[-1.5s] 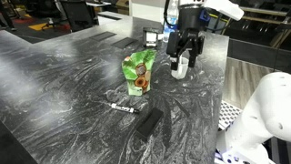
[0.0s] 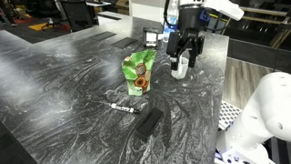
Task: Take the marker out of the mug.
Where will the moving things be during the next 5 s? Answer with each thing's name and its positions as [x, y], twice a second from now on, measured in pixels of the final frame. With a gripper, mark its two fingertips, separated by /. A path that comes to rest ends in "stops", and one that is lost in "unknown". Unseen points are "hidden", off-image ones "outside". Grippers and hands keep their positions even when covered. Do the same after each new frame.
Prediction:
gripper: [190, 66]/[174, 69] [187, 69]/[173, 74] [168, 59]/[152, 61] [171, 48]/[155, 50] [184, 42]/[167, 44] [187, 48]/[171, 49] [188, 51]/[173, 52] [190, 54]/[174, 55] [186, 56]/[177, 57] [182, 57]/[180, 57] [181, 55]/[179, 55]

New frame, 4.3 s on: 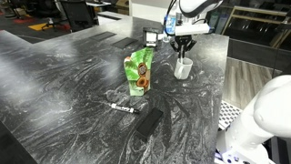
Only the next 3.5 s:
grey marker with black cap: [181, 64] [181, 63] [175, 54] [167, 48] [167, 58] [172, 71] [170, 77] [168, 82]
white mug: [183, 69] [183, 69] [180, 70] stops
gripper: [183, 57]/[180, 57] [182, 57]/[180, 57] [177, 46]/[175, 46] [167, 37]/[165, 37] [167, 47]/[165, 47] [170, 60]/[168, 61] [168, 67]/[166, 68] [169, 64]/[162, 66]

